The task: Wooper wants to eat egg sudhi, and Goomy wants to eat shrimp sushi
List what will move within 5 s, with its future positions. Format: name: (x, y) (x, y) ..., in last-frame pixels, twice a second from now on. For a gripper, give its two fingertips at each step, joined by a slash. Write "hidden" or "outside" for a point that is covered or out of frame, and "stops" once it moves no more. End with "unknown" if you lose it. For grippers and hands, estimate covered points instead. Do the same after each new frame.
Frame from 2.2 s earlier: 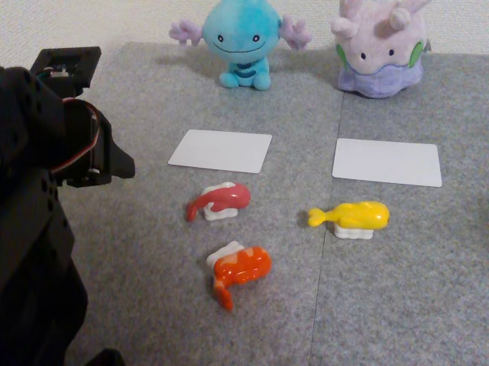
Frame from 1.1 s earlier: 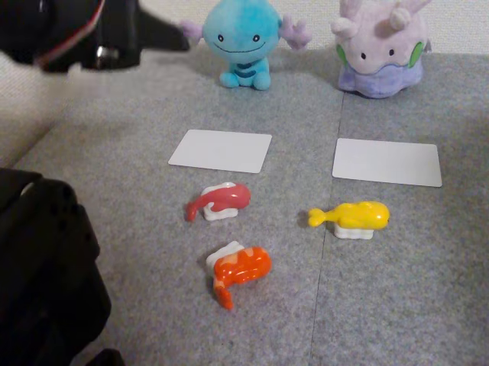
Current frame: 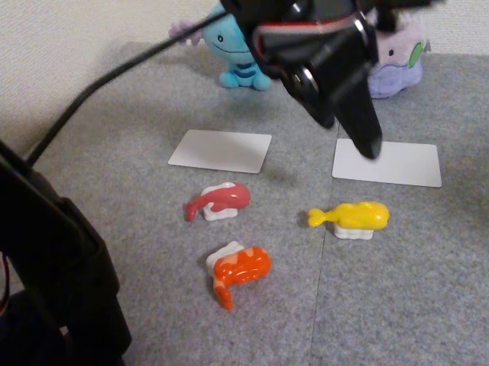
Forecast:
yellow egg sushi toy: (351, 219) (351, 219) (351, 219) (351, 219) (344, 210) (313, 168) (233, 70) (190, 76) (209, 133) (222, 145) (227, 146)
gripper: (334, 127)/(356, 140) (345, 188)/(363, 205) (355, 195)/(372, 213) (346, 216)/(361, 234) (348, 215)/(350, 217) (324, 175)/(325, 176) (220, 59)/(222, 60) (196, 77)/(197, 77) (206, 140)/(207, 141) (226, 151)/(231, 151) (218, 151)/(272, 157)

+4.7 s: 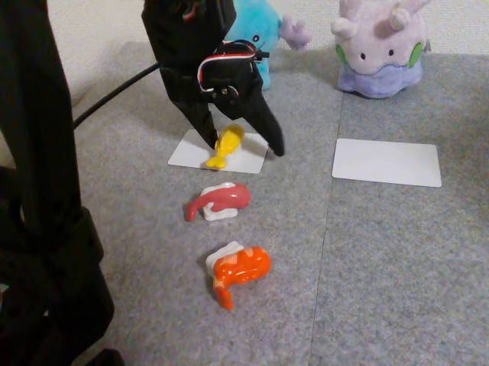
orange shrimp sushi toy: (237, 270) (237, 270) (237, 270) (237, 270) (237, 270) (237, 270) (237, 270) (237, 270) (232, 269) (226, 267) (222, 263)
gripper: (224, 152)/(260, 156) (189, 117)/(246, 120) (169, 81)/(234, 89) (187, 104)/(256, 117) (207, 171)/(279, 189) (209, 229)/(280, 244) (194, 261)/(269, 270) (204, 263)/(277, 275) (208, 274)/(258, 282) (208, 275)/(235, 279) (209, 273)/(223, 275)

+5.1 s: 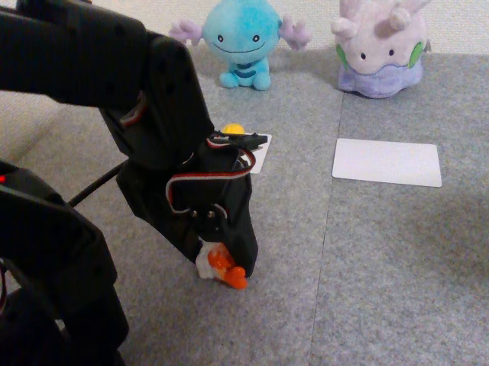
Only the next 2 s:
orange shrimp sushi toy: (222, 262) (225, 259) (262, 176) (296, 117) (353, 90)
gripper: (209, 273)/(223, 275) (216, 264)/(229, 266) (248, 200)/(262, 201) (295, 122)/(309, 122) (352, 93)/(365, 92)

